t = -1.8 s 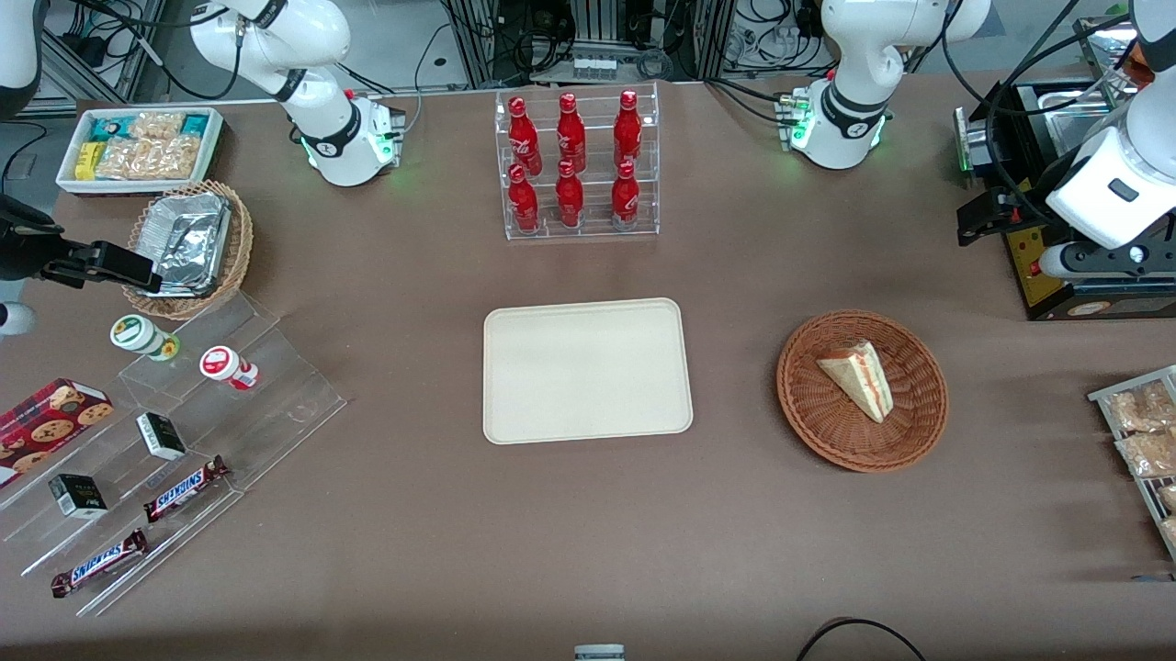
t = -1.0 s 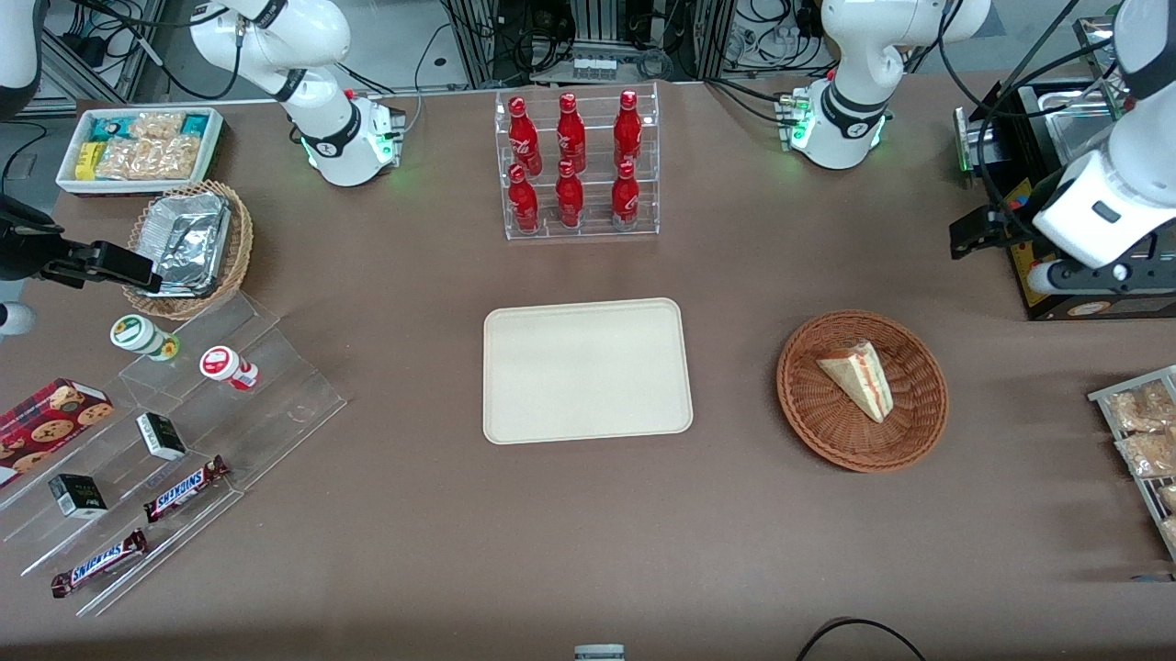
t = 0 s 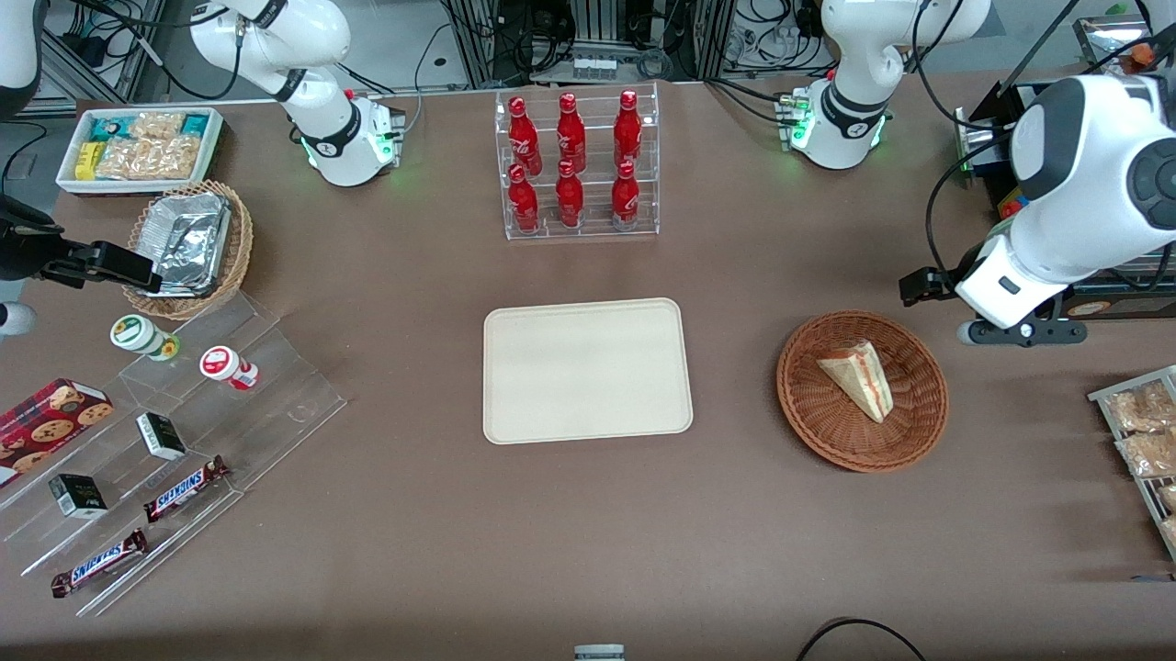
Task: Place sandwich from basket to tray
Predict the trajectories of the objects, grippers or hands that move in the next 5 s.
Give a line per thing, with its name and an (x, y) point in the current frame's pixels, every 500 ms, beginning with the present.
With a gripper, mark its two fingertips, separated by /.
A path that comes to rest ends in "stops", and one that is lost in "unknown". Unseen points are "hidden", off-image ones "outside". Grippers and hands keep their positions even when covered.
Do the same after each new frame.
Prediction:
wedge sandwich: (858, 378) (858, 378) (858, 378) (858, 378) (858, 378) (858, 378) (858, 378) (858, 378) (858, 382) (809, 385) (744, 386)
gripper: (908, 300)/(972, 299) (890, 317)/(949, 316) (882, 330)/(939, 325) (861, 350)/(912, 334) (850, 366)/(895, 341) (847, 366)/(889, 342) (844, 372)/(883, 348) (844, 372)/(877, 350) (851, 371)/(864, 362) (840, 365)/(848, 362) (766, 360)/(775, 359)

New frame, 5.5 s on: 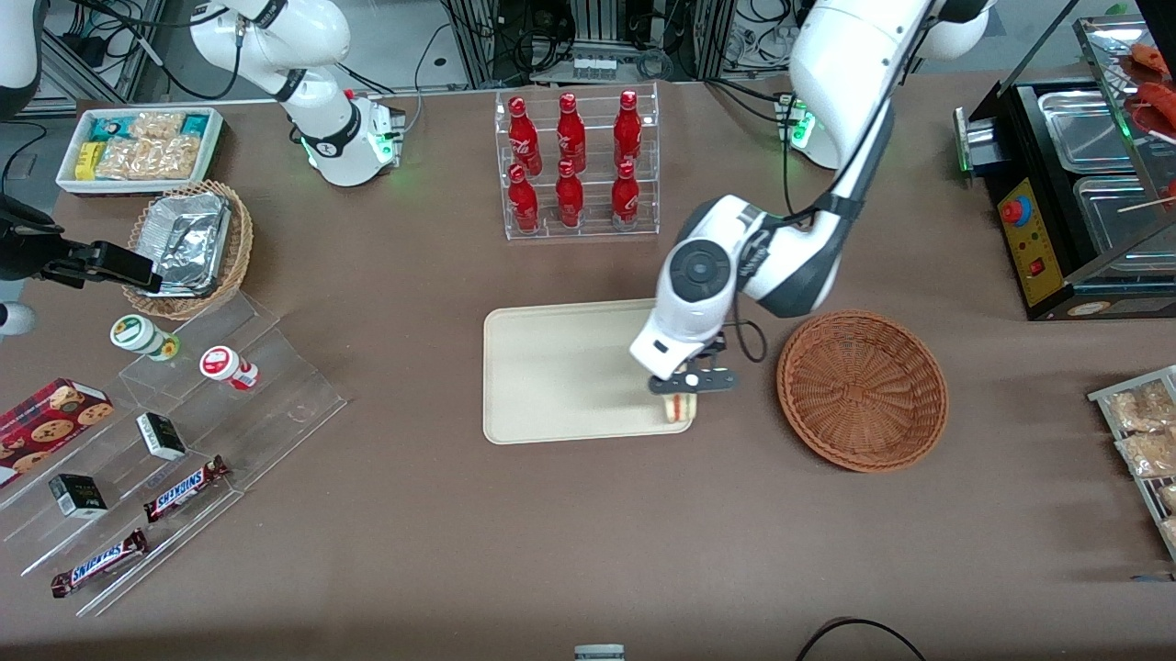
wedge sandwich: (676, 387) (639, 379) (601, 371) (591, 369) stops
gripper: (674, 360)/(683, 360) (609, 349)/(617, 348) (588, 345)/(596, 344) (587, 347)/(595, 346) (574, 352)/(600, 347) (558, 353)/(606, 342) (565, 351)/(618, 341) (607, 356)/(664, 345) (688, 352)/(749, 344) (758, 325)/(821, 325) (830, 288)/(896, 289)

